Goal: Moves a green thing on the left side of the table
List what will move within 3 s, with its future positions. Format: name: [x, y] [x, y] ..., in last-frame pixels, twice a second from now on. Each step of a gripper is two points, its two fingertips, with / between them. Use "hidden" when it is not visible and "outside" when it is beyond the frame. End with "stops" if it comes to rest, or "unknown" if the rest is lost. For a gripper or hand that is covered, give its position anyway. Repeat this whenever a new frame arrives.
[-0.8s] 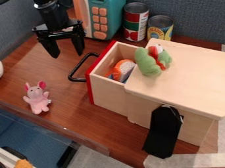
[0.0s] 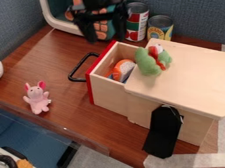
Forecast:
green plush toy: [152, 61] [153, 61] [153, 62] [121, 30] [78, 18] [62, 38] [58, 46]
black robot gripper: [92, 43]/[122, 40] [115, 56]/[142, 56] [137, 68]/[162, 72] [110, 38]/[129, 39] [68, 24]/[86, 25] [54, 42]/[68, 45] [47, 49]/[65, 53]

